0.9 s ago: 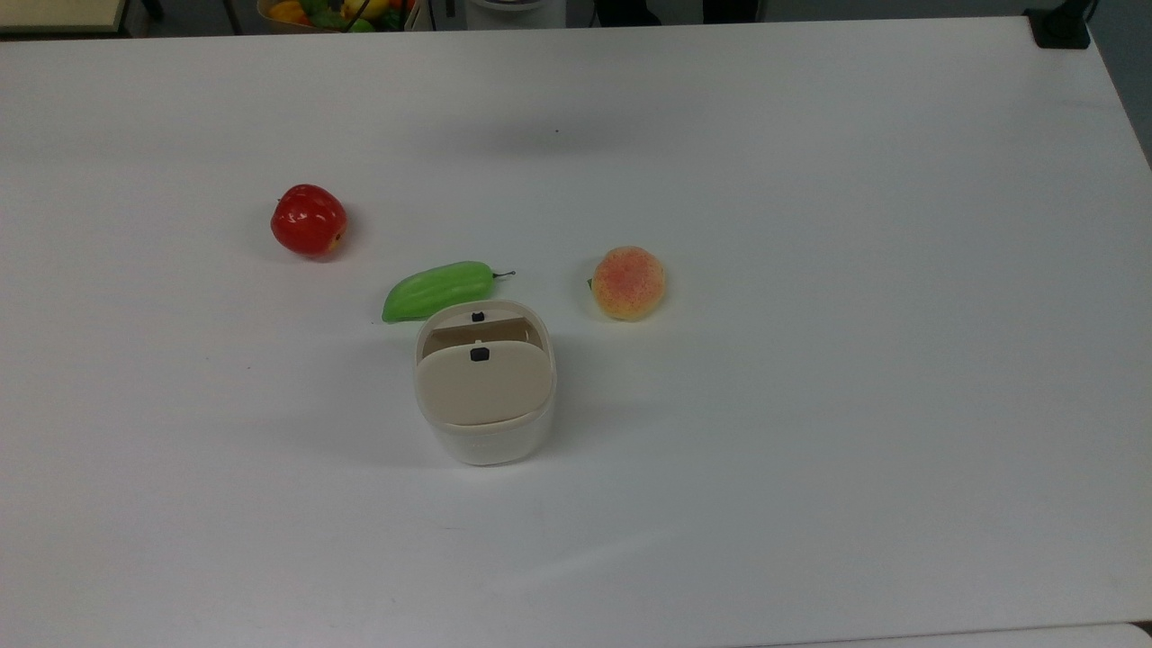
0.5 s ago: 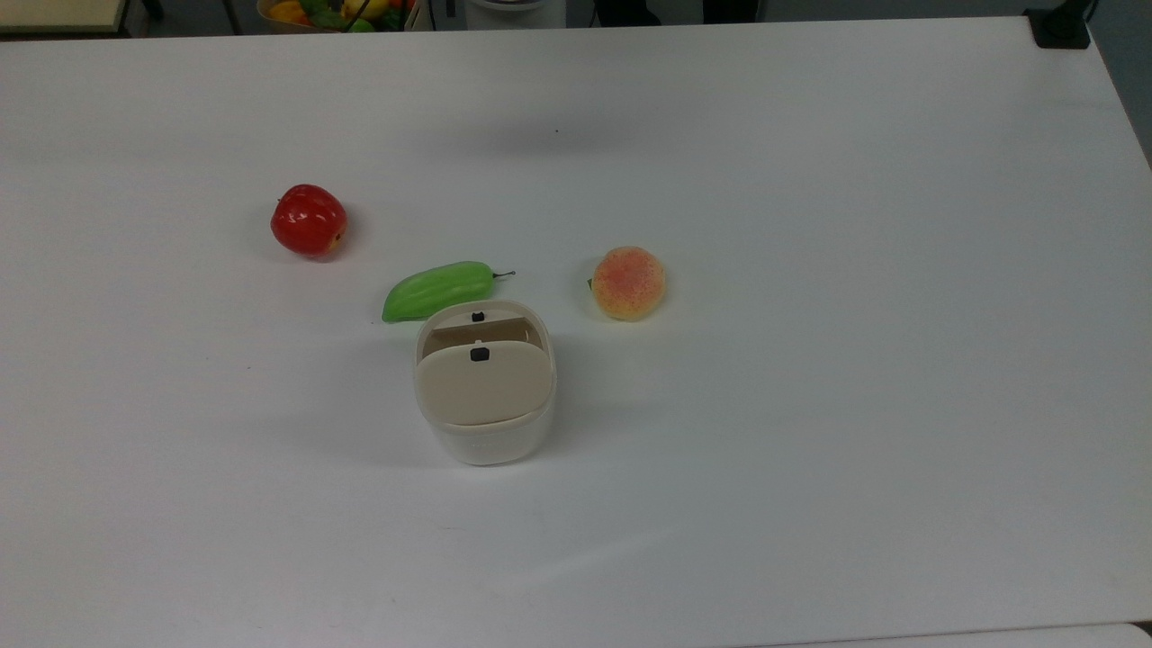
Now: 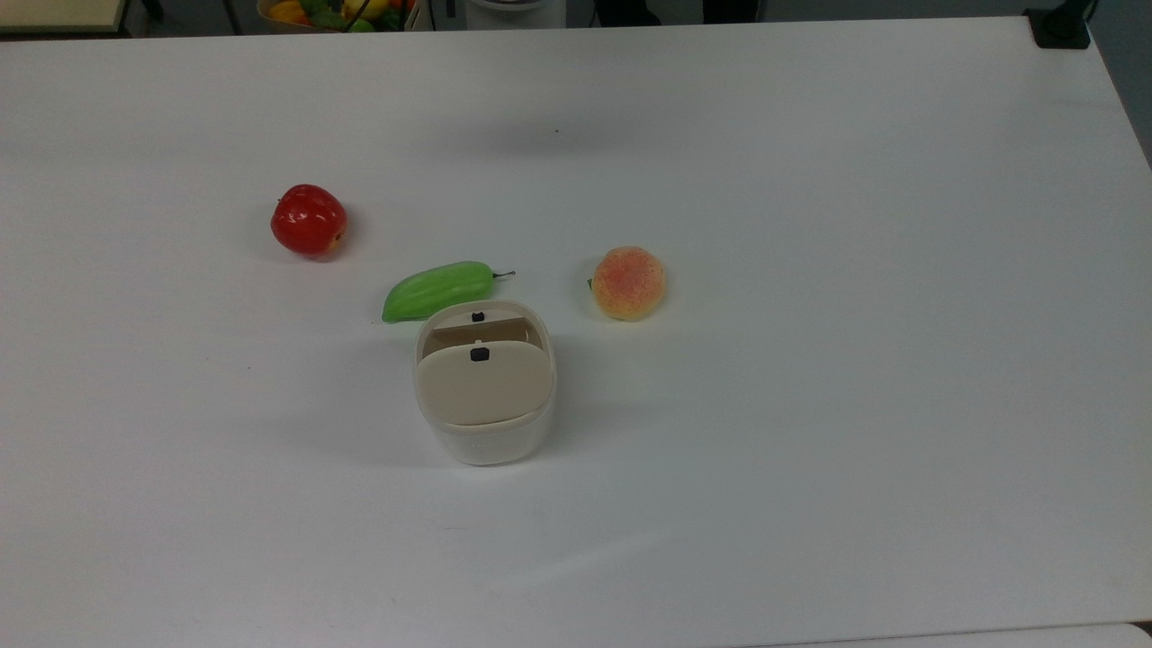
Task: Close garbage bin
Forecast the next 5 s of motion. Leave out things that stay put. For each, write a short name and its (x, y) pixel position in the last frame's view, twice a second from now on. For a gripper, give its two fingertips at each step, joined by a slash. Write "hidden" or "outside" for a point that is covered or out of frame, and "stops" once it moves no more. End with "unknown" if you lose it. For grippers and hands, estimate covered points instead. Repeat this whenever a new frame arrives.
gripper: (346, 11)/(449, 16) (374, 23)/(425, 25) (399, 26)/(400, 26) (400, 46)/(401, 46) (392, 141)/(393, 141) (402, 234)/(404, 234) (441, 345)/(442, 345) (464, 387)/(465, 387) (471, 374)/(473, 374) (481, 342)/(482, 342) (478, 327)/(479, 327)

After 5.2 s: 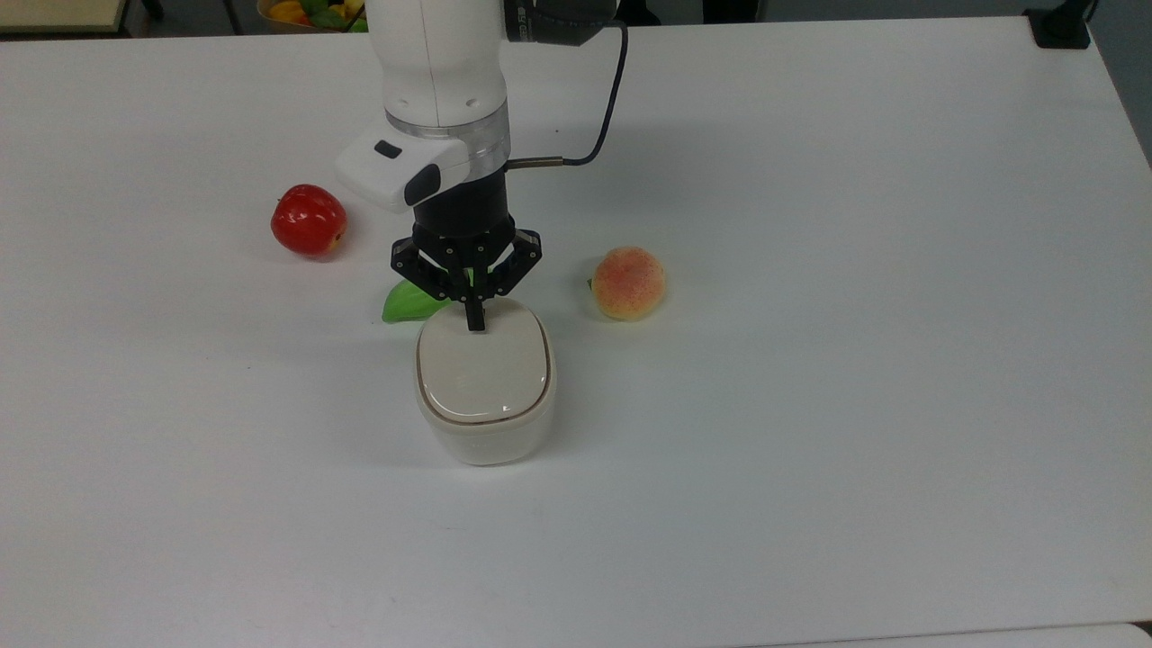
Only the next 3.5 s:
gripper: (478, 328)/(479, 328) (480, 334)/(481, 334) (480, 336)/(481, 336) (480, 335)/(481, 335) (476, 279)/(477, 279) (456, 118)/(460, 117) (430, 33)/(468, 32) (363, 15)/(464, 17)

